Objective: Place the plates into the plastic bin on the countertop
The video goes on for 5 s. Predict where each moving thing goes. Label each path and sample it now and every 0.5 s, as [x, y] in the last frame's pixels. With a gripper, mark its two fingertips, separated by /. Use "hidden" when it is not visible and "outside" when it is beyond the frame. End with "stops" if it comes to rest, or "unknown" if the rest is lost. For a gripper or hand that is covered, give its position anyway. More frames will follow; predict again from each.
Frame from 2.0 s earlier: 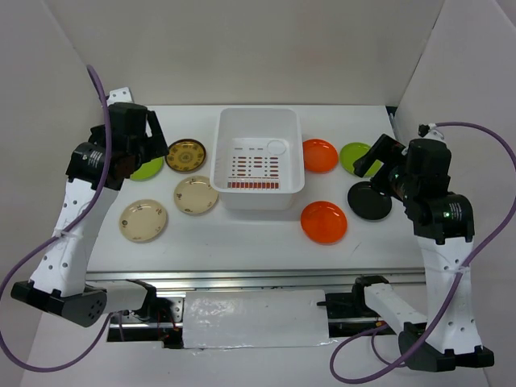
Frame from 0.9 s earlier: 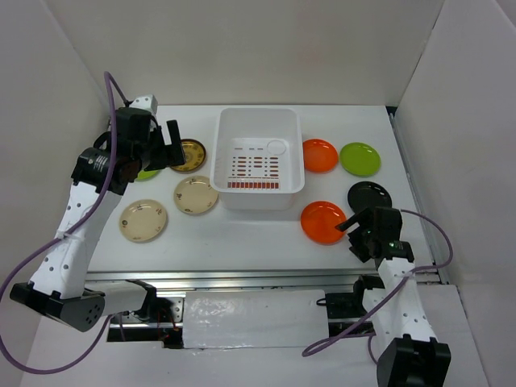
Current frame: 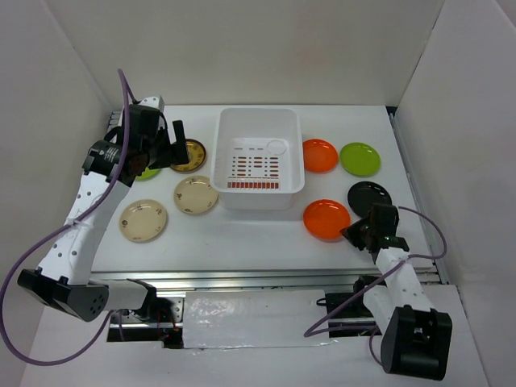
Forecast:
orange plate: [327, 219] [345, 161] [305, 130] [253, 132] [246, 144] [249, 150] stops
black plate: [369, 201] [369, 201] hidden [369, 201] [369, 201] [369, 201] [369, 201] [369, 201] [369, 200] [369, 193] [372, 181]
robot's left gripper: [156, 158]/[187, 154] [153, 150]/[184, 145] [142, 152]/[173, 145] [144, 169]/[173, 160] [150, 181]/[178, 173] [155, 190]/[182, 181] [156, 194]/[182, 182] [159, 193]/[186, 183] [161, 192]/[188, 183] [153, 189]/[180, 178] [147, 187]/[174, 175]
robot's right gripper: [343, 231]/[343, 232] [376, 191]/[376, 191] [313, 112]/[313, 113] [270, 135]/[271, 135] [263, 145]/[264, 145] [250, 142]/[271, 154] [306, 105]/[327, 124] [380, 199]/[389, 225] [367, 203]/[371, 223] [366, 210]/[367, 215] [372, 206]/[372, 206]

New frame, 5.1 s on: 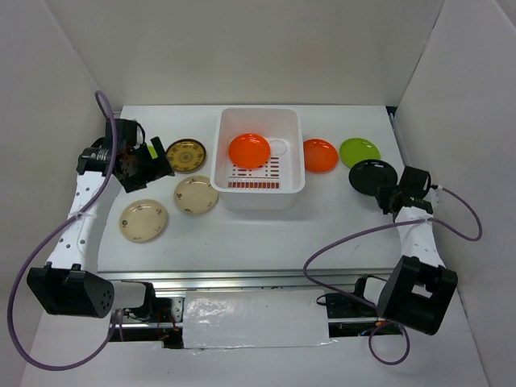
black plate: [373, 177] [318, 91] [257, 127] [254, 140] [251, 151] stops
beige floral plate: [143, 220] [143, 220] [143, 220] [143, 220] [143, 220] [143, 220] [143, 220] [143, 220] [141, 187] [173, 141] [249, 129]
robot's left gripper: [146, 185]/[172, 173] [131, 185]/[157, 169] [113, 195]/[138, 176] [108, 205]/[132, 185] [103, 212]/[127, 192] [112, 240]/[130, 217] [135, 252]/[146, 228] [138, 242]/[140, 236] [121, 228]/[122, 226] [158, 114]/[159, 113] [235, 140]/[237, 140]
robot's right gripper: [377, 195]/[377, 195] [338, 108]/[338, 108] [275, 136]/[275, 136] [268, 148]/[268, 148] [253, 136]/[274, 146] [259, 119]/[282, 128] [264, 159]/[265, 159] [263, 169]/[263, 165] [266, 158]/[270, 156] [293, 131]/[310, 145] [313, 128]/[332, 146]

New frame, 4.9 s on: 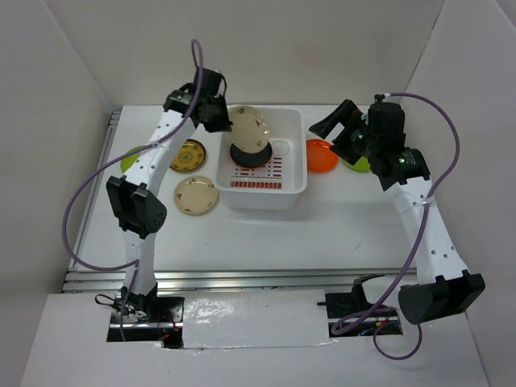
beige floral plate: [248, 129] [254, 130] [254, 137] [253, 149] stops
orange plate: [318, 156] [318, 156] [318, 156] [318, 156] [318, 156] [318, 155] [314, 151] [320, 123] [310, 89] [263, 133] [253, 143]
robot's left gripper: [228, 129]/[229, 129] [237, 129]/[238, 129] [237, 136]/[239, 136] [226, 126]/[251, 124] [165, 116]/[193, 103] [124, 164]/[150, 147] [109, 168]/[135, 151] [107, 171]/[133, 153] [103, 183]/[127, 163] [111, 193]/[133, 172] [129, 210]/[151, 192]
robot's right gripper: [312, 128]/[331, 146] [314, 129]/[333, 147] [313, 129]/[332, 147] [311, 130]/[330, 147] [332, 161]/[345, 181] [326, 155]/[335, 172] [325, 164]/[325, 165] [339, 127]/[339, 127] [313, 96]/[313, 96] [276, 139]/[276, 139] [266, 145]/[272, 147]

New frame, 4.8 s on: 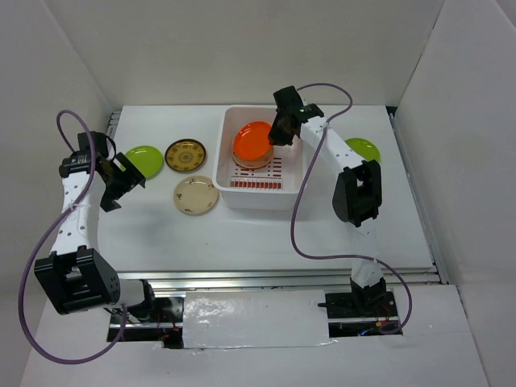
orange plate: [253, 141] [252, 145] [252, 150] [252, 150] [252, 150] [252, 150] [252, 150] [249, 150] stops
beige floral plate: [196, 194] [196, 194] [196, 194] [195, 190] [208, 133] [230, 108] [248, 137] [248, 147] stops
robot's left gripper: [120, 205]/[142, 186] [147, 215]/[167, 197] [165, 211]/[180, 195] [179, 197]/[179, 197] [139, 121]/[139, 121] [219, 131]/[219, 131] [233, 128]/[233, 128] [223, 131]/[248, 130] [117, 133]/[135, 111] [124, 180]/[130, 157] [135, 181]/[140, 165]
robot's right gripper: [271, 143]/[272, 144] [254, 133]/[277, 143] [261, 100]/[286, 111] [283, 89]/[308, 102] [303, 74]/[326, 89] [322, 85]/[342, 103] [329, 95]/[349, 113] [329, 99]/[349, 116] [322, 106]/[341, 122] [302, 123]/[313, 132] [307, 119]/[315, 128]

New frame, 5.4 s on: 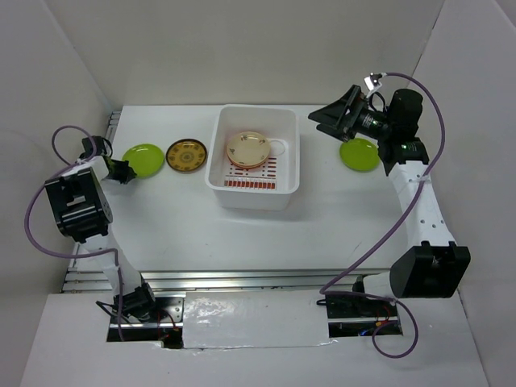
green plate: [143, 160] [154, 114] [245, 112] [248, 135] [249, 147] stops
green plate: [360, 154] [360, 154] [360, 154] [360, 154] [360, 154] [360, 154] [360, 154] [355, 143] [340, 115] [282, 93] [253, 133]
robot's left gripper: [133, 176]/[133, 176] [133, 87]/[133, 87] [227, 119]/[227, 119] [227, 131]/[228, 131] [219, 112]/[243, 104] [132, 132]/[151, 113] [131, 154]/[149, 134] [129, 156]/[146, 135] [123, 158]/[141, 137] [142, 162]/[159, 144] [156, 170]/[174, 154]
robot's right gripper: [310, 115]/[318, 125] [329, 107]/[341, 125] [360, 119]/[373, 143] [365, 131]/[377, 155] [366, 135]/[378, 159] [372, 169]/[376, 193] [364, 165]/[366, 182] [363, 168]/[363, 169] [354, 130]/[354, 130] [287, 105]/[287, 105] [270, 137]/[270, 137]

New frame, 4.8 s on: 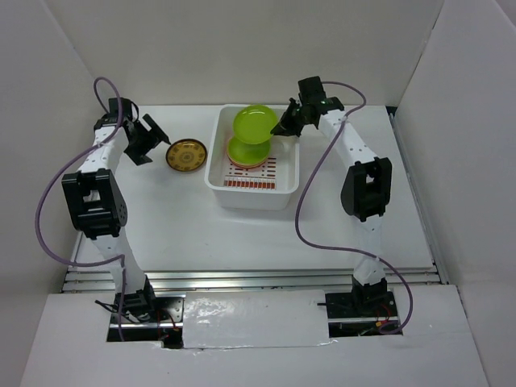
green plate: [256, 124] [250, 142] [247, 146] stops
yellow patterned plate with dark rim: [186, 155] [186, 155] [186, 155] [182, 154] [195, 100] [246, 123] [244, 131] [252, 145] stops
robot's left gripper: [151, 160]/[168, 144] [160, 176]/[177, 161] [164, 174]/[178, 161] [170, 158]/[170, 158] [155, 94]/[155, 94] [226, 124]/[226, 124] [226, 130]/[229, 130] [207, 109]/[232, 101] [111, 148]/[141, 132] [103, 167]/[134, 152] [96, 179]/[128, 164]
robot's right gripper: [273, 133]/[273, 133] [261, 133]/[272, 140] [253, 114]/[274, 127] [284, 87]/[304, 102] [308, 104]/[327, 121] [329, 112]/[347, 129] [344, 115]/[361, 132] [345, 117]/[363, 133] [360, 129]/[390, 143] [366, 147]/[399, 159] [376, 157]/[410, 170]

